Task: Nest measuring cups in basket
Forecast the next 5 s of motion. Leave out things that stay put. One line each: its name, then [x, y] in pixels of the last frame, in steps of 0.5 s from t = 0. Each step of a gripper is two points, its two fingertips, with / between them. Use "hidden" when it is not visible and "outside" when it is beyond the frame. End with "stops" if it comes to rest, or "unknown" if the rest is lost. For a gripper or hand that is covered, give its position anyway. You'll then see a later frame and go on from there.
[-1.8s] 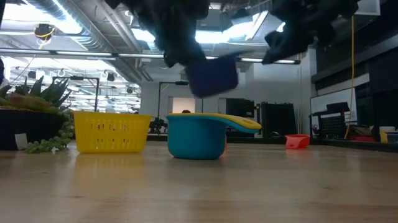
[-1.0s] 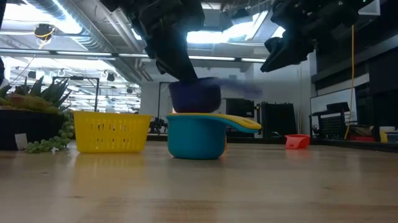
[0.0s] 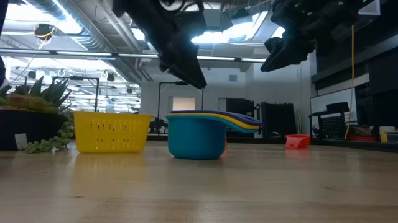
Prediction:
orange measuring cup: [210, 138] [210, 138] [210, 138] [210, 138] [210, 138] [210, 138] [219, 139] [225, 138] [233, 108] [217, 69] [202, 68]
robot's left gripper: [202, 87]/[205, 86] [195, 97]/[198, 94] [188, 122]/[191, 120] [187, 131]/[190, 129] [187, 138]/[191, 136] [190, 145]/[194, 143] [194, 141]/[196, 139] [197, 138]/[197, 138] [209, 103]/[209, 103] [195, 49]/[195, 49] [177, 38]/[177, 38]
robot's right gripper: [265, 71]/[261, 71] [265, 71]/[261, 71] [265, 71]/[261, 71] [265, 71]/[261, 71] [265, 71]/[261, 71] [265, 71]/[261, 71] [265, 71]/[261, 71] [265, 71]/[261, 71] [263, 74]/[261, 74] [262, 75]/[262, 76] [236, 54]/[238, 57]

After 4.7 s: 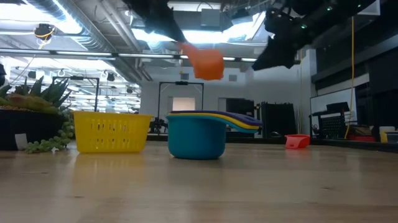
orange measuring cup: [205, 62] [201, 73] [196, 83] [198, 84] [204, 76] [205, 73] [208, 69] [206, 71] [206, 70] [210, 66] [214, 63]
robot's left gripper: [185, 40]/[185, 40] [176, 39]/[176, 39] [180, 54]/[180, 54] [187, 39]/[187, 39] [191, 30]/[191, 30] [192, 28]/[192, 28] [196, 22]/[196, 22] [197, 25]/[197, 25] [196, 23]/[196, 23] [197, 22]/[197, 22] [202, 16]/[202, 16]
robot's right gripper: [251, 67]/[253, 70] [230, 56]/[233, 59] [217, 58]/[220, 62] [209, 62]/[210, 67] [214, 80]/[215, 88] [217, 88]/[220, 96] [219, 83]/[222, 91] [219, 81]/[221, 90] [225, 77]/[228, 85] [231, 75]/[235, 83] [231, 75]/[235, 83]

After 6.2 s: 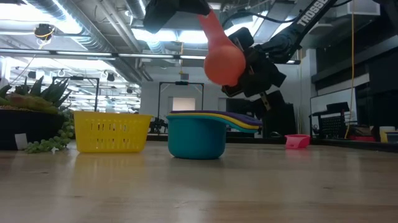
orange measuring cup: [223, 57] [223, 56] [222, 56] [221, 58] [221, 63] [211, 47] [198, 28] [204, 22] [206, 53] [208, 81] [208, 86]
robot's left gripper: [208, 9]/[208, 9] [208, 9]/[208, 9] [209, 9]/[209, 9] [212, 7]/[212, 10] [212, 5]/[213, 10] outside [128, 2]/[127, 1] [124, 37]/[124, 37] [125, 32]/[125, 32] stops
robot's right gripper: [234, 66]/[239, 75] [234, 65]/[239, 74] [234, 71]/[235, 74] [230, 78]/[231, 80] [225, 90]/[226, 91] [208, 71]/[208, 72] [190, 34]/[190, 34] [197, 32]/[197, 32] [194, 66]/[194, 66] [197, 95]/[197, 95] [197, 94]/[197, 95]

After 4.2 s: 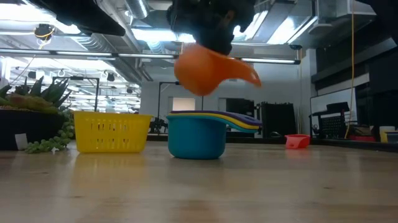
orange measuring cup: [206, 69] [208, 85] [208, 87] [208, 91] [208, 94] [208, 97] [208, 94] [208, 93] stops
robot's right gripper: [195, 80]/[195, 80] [197, 95]/[197, 95] [197, 97]/[196, 98] [198, 96]/[196, 98] [197, 96]/[196, 98] [201, 97]/[200, 99] [200, 95]/[199, 97] [200, 95]/[199, 97] [198, 94]/[198, 97] [200, 92]/[199, 95] [202, 90]/[201, 93]

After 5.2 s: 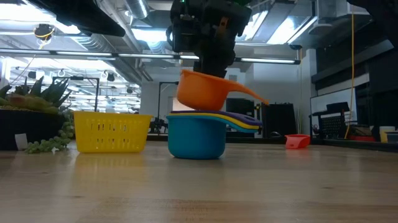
orange measuring cup: [209, 91] [210, 98] [207, 107] [204, 117] [203, 123] stops
robot's left gripper: [125, 32]/[124, 32] [125, 32]/[124, 32] [125, 32]/[124, 32] [125, 32]/[124, 32] [125, 32]/[124, 32] [125, 32]/[124, 32] [125, 32]/[124, 32] [126, 28]/[126, 28] outside outside outside
robot's right gripper: [203, 92]/[202, 95] [206, 95]/[206, 98] [206, 96]/[206, 99] [206, 98]/[205, 100] [206, 93]/[205, 98] [225, 93]/[219, 114] [282, 52]/[262, 82] [310, 44]/[290, 73] [305, 50]/[284, 79] stops

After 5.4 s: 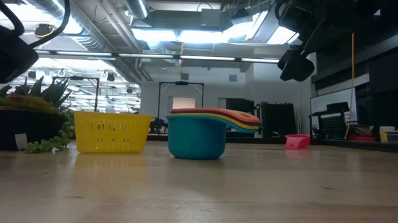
blue measuring cup: hidden hidden hidden hidden [139, 7] [180, 32] [191, 59] [201, 81] [203, 99] [205, 114] [205, 119]
robot's left gripper: outside outside outside outside [167, 15]/[167, 14] [171, 53]/[171, 53] [181, 98]/[182, 97] [187, 101]/[189, 100] [183, 106]/[189, 101] [181, 105]/[188, 99] [187, 66]/[190, 59]
robot's right gripper: [306, 51]/[282, 78] [306, 51]/[282, 78] [306, 51]/[282, 78] [306, 51]/[282, 78] [295, 57]/[277, 81] [284, 56]/[273, 75] [271, 56]/[266, 68] [274, 59]/[269, 70] [274, 59]/[269, 70] [279, 64]/[274, 74] [275, 65]/[275, 77]

